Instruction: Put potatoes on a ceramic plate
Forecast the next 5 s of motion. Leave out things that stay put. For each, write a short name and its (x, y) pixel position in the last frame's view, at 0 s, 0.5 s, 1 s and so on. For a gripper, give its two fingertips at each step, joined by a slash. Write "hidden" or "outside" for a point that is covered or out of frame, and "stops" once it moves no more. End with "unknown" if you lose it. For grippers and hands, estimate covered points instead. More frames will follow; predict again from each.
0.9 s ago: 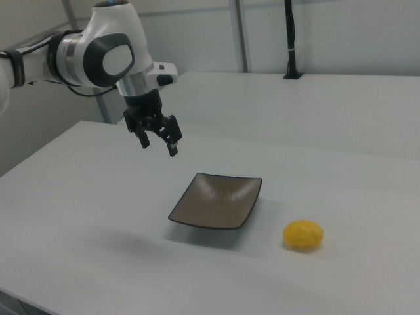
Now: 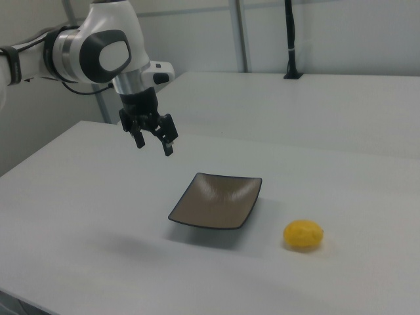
yellow potato: (303, 234) (303, 234) (303, 234) (303, 234) (303, 234) (303, 234) (303, 234) (306, 229) (312, 219) (308, 207) (285, 190)
gripper: (169, 154)/(144, 147) (176, 155)/(150, 147) (211, 161)/(188, 150) (250, 181)/(234, 162) (293, 211)/(289, 183) (306, 231)/(303, 202) (308, 244)/(305, 215) (307, 249)/(305, 226) (312, 240)/(310, 220) (317, 214)/(315, 193) (289, 189)/(287, 169)

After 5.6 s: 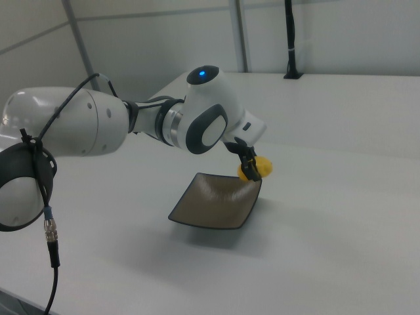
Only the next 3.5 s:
yellow potato: (255, 169) (226, 193) (216, 201) (209, 204) (205, 207) stops
gripper: (259, 179)/(256, 162) (251, 181)/(247, 160) (250, 184)/(246, 162) (235, 181)/(224, 164) (208, 174)/(187, 164) (178, 165)/(153, 159) (162, 157)/(137, 150) (161, 154)/(134, 147)

